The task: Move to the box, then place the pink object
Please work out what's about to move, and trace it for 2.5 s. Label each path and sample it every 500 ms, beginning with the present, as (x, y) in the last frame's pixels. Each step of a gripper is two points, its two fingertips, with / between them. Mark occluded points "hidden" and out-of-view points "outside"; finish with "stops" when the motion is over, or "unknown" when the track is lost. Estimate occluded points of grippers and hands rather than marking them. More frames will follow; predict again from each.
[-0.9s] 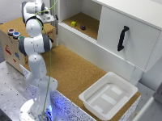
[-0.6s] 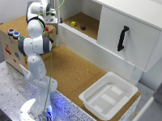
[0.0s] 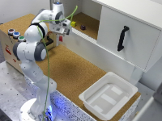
pink block: (61, 39) (77, 51) (92, 60) (106, 68) (115, 77) (117, 87)
gripper: (64, 36)/(61, 36) (78, 48)/(75, 47) (93, 57)/(90, 55) (108, 67)/(106, 64) (118, 75)/(116, 73) (119, 85)/(118, 83)

